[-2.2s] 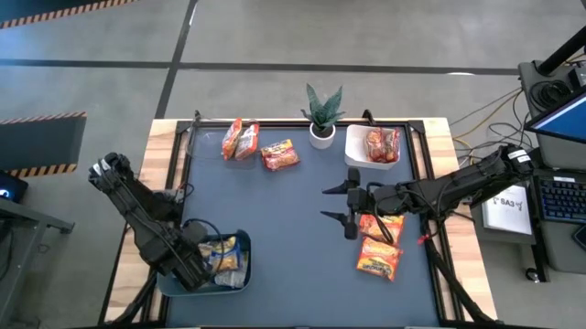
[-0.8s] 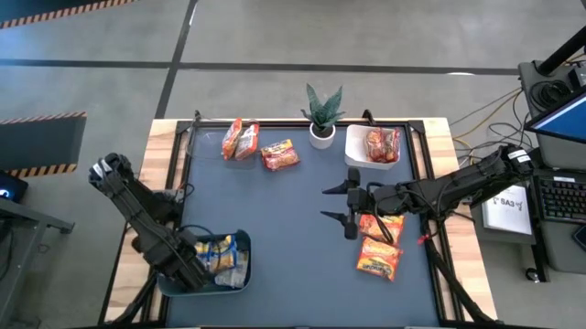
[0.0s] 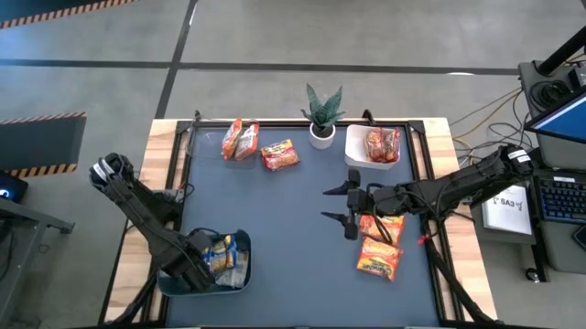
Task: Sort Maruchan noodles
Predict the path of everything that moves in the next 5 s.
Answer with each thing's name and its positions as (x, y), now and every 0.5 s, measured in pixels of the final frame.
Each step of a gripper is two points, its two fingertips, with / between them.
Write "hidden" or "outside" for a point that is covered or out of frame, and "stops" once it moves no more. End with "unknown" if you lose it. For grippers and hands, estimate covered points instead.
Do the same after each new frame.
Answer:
robot's left gripper: (183, 261)/(186, 265) (187, 256)/(189, 258) (199, 258)/(202, 265) (199, 260)/(205, 265) (196, 270)/(203, 274) (195, 266)/(201, 270) (199, 267)/(199, 268) (193, 262)/(193, 262) (188, 263)/(188, 263) (190, 256)/(190, 256) (208, 255)/(208, 255)

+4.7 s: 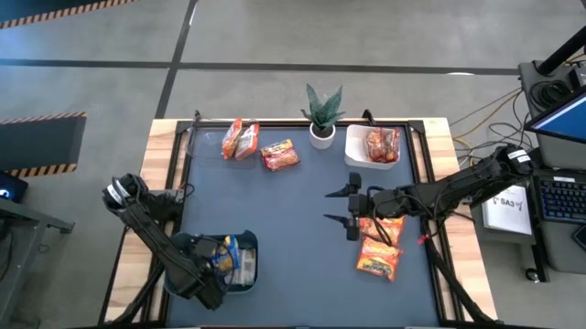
robot's left gripper: (192, 257)/(192, 257) (222, 242)/(222, 242) (182, 247)/(182, 247) (170, 249)/(178, 255) (172, 251)/(178, 255) (184, 250)/(184, 250) (192, 244)/(192, 244) (187, 246)/(188, 247) (203, 246)/(208, 254) (237, 257)/(240, 266) (239, 264)/(243, 276)
robot's right gripper: (324, 215)/(325, 198) (320, 207)/(322, 190) (318, 198)/(320, 184) (317, 191)/(320, 177) (317, 191)/(320, 177) (317, 192)/(320, 178) (317, 192)/(320, 178) (317, 192)/(320, 178) (317, 192)/(320, 178) (319, 196)/(322, 182) (319, 196)/(322, 182)

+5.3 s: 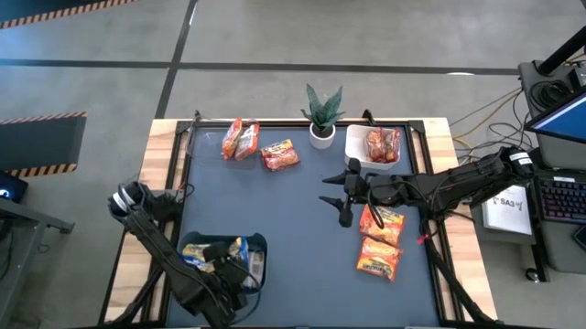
robot's left gripper: (241, 263)/(245, 274) (241, 257)/(245, 263) (240, 259)/(240, 259) (242, 264)/(242, 265) (240, 261)/(243, 270) (244, 248)/(244, 249) (244, 223)/(244, 223) (247, 210)/(247, 210) (246, 197)/(246, 197) stops
robot's right gripper: (319, 196)/(322, 182) (319, 196)/(322, 182) (319, 196)/(322, 182) (318, 195)/(321, 181) (318, 195)/(321, 181) (318, 192)/(323, 180) (308, 190)/(314, 178) (301, 178)/(305, 165) (286, 163)/(289, 152) (282, 164)/(285, 153) (282, 162)/(283, 159)

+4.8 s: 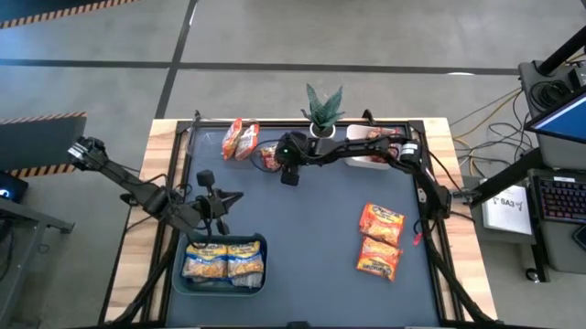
dark red noodle packet: (279, 155) (284, 165) (296, 188) (297, 188) (298, 188) (299, 187) (299, 187) (298, 188) (295, 189) stops
robot's left gripper: (243, 193)/(243, 193) (243, 193)/(243, 193) (247, 195)/(247, 195) (266, 200)/(266, 200) (280, 190)/(280, 190) (289, 195)/(289, 195) (286, 193)/(286, 193) (288, 195)/(288, 195) (284, 198)/(284, 198) stops
robot's right gripper: (283, 163)/(284, 155) (284, 161)/(284, 161) (301, 199)/(301, 199) (309, 209)/(309, 209) (312, 192)/(312, 192) (310, 174)/(310, 174) (312, 169)/(313, 169) (315, 182)/(322, 177) (304, 188)/(315, 182) (296, 190)/(304, 184) (296, 191)/(302, 187)

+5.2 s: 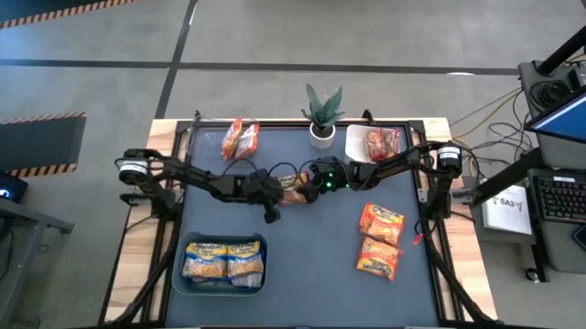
dark red noodle packet: (293, 189) (321, 172) (349, 155) (369, 144) (366, 145) stops
robot's left gripper: (281, 197)/(281, 197) (280, 184)/(280, 184) (277, 180)/(277, 180) (277, 181)/(277, 181) (276, 182)/(276, 182) (276, 182)/(276, 182) (276, 182)/(276, 182) (275, 183)/(275, 183) (276, 183)/(276, 183) (281, 184)/(281, 184) (282, 189)/(282, 189)
robot's right gripper: (297, 190)/(301, 187) (313, 184)/(316, 182) (354, 155)/(360, 153) (373, 143)/(379, 141) (367, 143)/(373, 141) (366, 141)/(372, 139) (365, 141)/(372, 139) (361, 135)/(372, 132) (358, 140)/(369, 136) (362, 193)/(364, 192) (381, 210)/(381, 210)

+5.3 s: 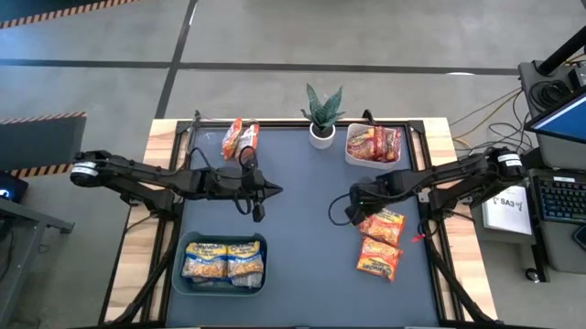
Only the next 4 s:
orange noodle packet: (381, 224) (375, 224) (343, 221) (310, 216) stops
robot's left gripper: (282, 189)/(282, 189) (283, 189)/(283, 189) (283, 188)/(283, 188) (289, 194)/(289, 194) (305, 207)/(305, 207) (305, 212)/(305, 212) (301, 215)/(301, 215) (298, 215)/(298, 215) (296, 213)/(296, 213)
robot's right gripper: (363, 211)/(363, 211) (380, 219)/(380, 219) (326, 203)/(326, 203) (336, 206)/(336, 206) (336, 214)/(336, 213) (333, 208)/(333, 208) (332, 215)/(337, 211) (325, 217)/(333, 210) (326, 216)/(333, 210)

